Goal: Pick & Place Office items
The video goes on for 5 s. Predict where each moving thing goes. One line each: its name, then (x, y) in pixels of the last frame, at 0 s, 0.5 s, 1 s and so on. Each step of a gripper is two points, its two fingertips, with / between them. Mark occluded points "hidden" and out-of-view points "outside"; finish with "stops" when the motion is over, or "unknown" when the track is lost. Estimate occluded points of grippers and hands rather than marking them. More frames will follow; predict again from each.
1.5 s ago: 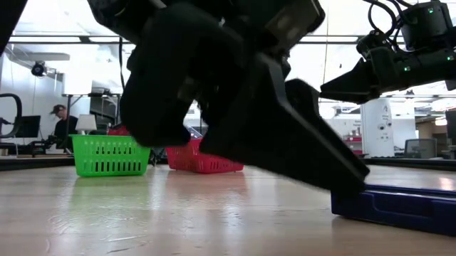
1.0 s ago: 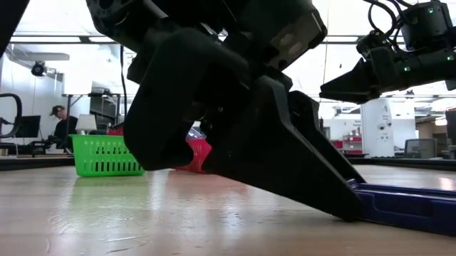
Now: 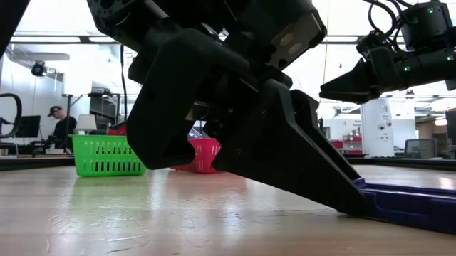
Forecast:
dark blue flat case: (409, 207) (380, 177) (351, 147) (299, 121) (212, 100) (149, 112) (113, 134) (110, 153) (110, 162) (112, 164) hidden
robot's left gripper: (360, 192)/(355, 207) (358, 193)/(353, 207) (346, 143)/(343, 145) (281, 106)/(283, 106) (196, 99)/(200, 97) (124, 104)/(131, 100) (92, 126)/(101, 123) (89, 143)/(98, 143) (93, 145)/(103, 145) (92, 145)/(105, 145) (151, 91)/(154, 85)

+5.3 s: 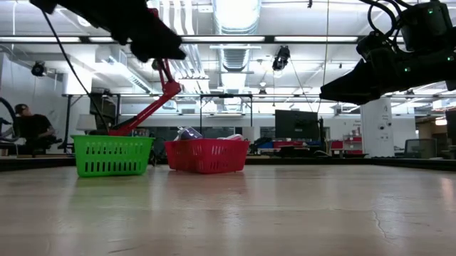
robot's left gripper: (185, 57)/(180, 45) (204, 43)/(193, 29) (141, 20)/(118, 2) (135, 26)/(113, 9) stops
robot's right gripper: (320, 91)/(319, 98) (320, 91)/(319, 98) (320, 91)/(319, 98) (320, 91)/(319, 97) (320, 93)/(318, 97) (318, 83)/(319, 100) (317, 78)/(318, 95) (319, 62)/(323, 80) (420, 69)/(424, 90) outside outside

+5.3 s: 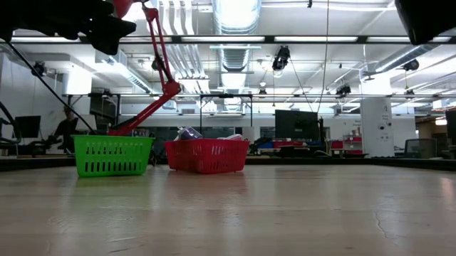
small white box: hidden hidden hidden hidden (361, 100) (262, 73) (190, 58) (172, 78) (137, 102) (131, 119) (131, 129)
robot's right gripper: outside outside outside outside (363, 97)/(363, 97) (251, 66)/(253, 68) (193, 55)/(194, 57) (174, 73)/(175, 76) (137, 96)/(139, 98) (128, 113)/(130, 114) (133, 128)/(135, 128)

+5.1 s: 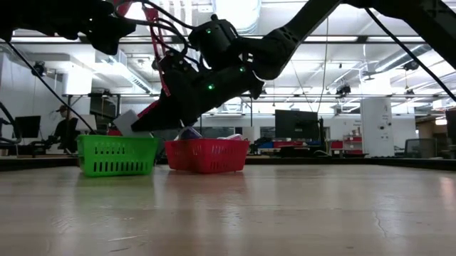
small white box: (132, 131) (132, 136) (128, 152) hidden hidden hidden hidden hidden hidden hidden hidden
robot's right gripper: (134, 128)/(135, 129) (135, 131)/(137, 131) (136, 132)/(139, 133) (150, 108)/(153, 111) (260, 80)/(260, 90) (383, 45)/(385, 59) outside outside outside outside outside

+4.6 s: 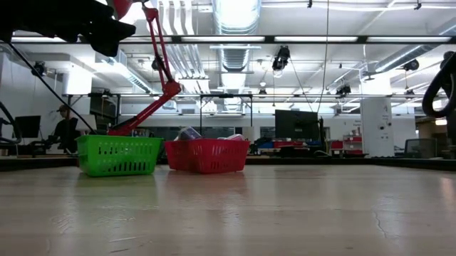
teal rectangular block: hidden hidden hidden (390, 79) (321, 70) (262, 76) (211, 88) (182, 87) (142, 95) (127, 112) (126, 124)
robot's right gripper: outside outside outside (423, 99)/(430, 108) (312, 68)/(317, 76) (257, 73)/(261, 81) (205, 91)/(210, 99) (179, 86)/(185, 91) (136, 93)/(145, 98) (116, 114)/(126, 116) (119, 127)/(130, 129)

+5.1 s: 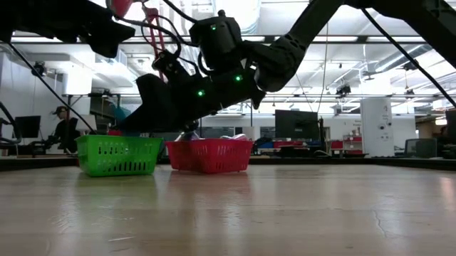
teal rectangular block: (127, 127) (127, 132) (125, 147) stops
robot's right gripper: (120, 129)/(130, 131) (121, 133)/(132, 135) (118, 128)/(132, 131) (116, 111)/(129, 114) (143, 84)/(155, 87) (239, 90)/(244, 96) (317, 90)/(321, 96) (333, 86)/(340, 92) (327, 82)/(337, 89) (405, 55)/(425, 70) outside

